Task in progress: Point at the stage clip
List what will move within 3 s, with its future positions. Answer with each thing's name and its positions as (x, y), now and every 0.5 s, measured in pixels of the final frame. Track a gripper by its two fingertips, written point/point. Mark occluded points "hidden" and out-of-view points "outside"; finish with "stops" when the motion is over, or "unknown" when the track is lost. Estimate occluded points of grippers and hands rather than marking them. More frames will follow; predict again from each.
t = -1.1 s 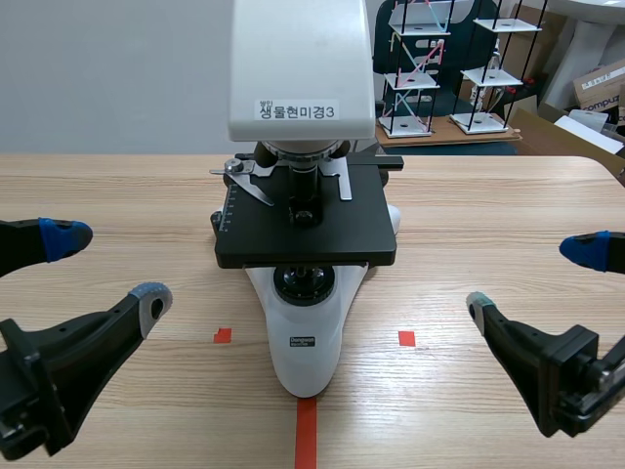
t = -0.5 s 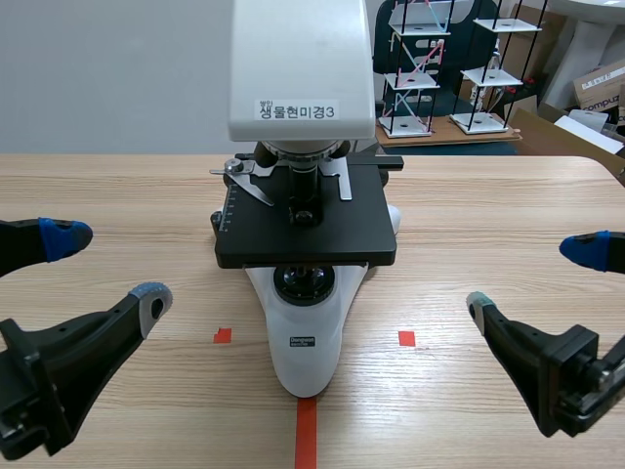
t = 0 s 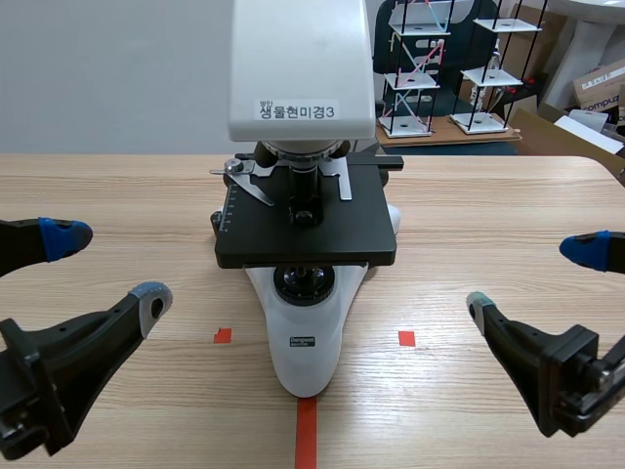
robot's left gripper: (94, 245)/(158, 295) (126, 242)/(147, 261) (197, 214)/(197, 214) (218, 189)/(218, 189) stops

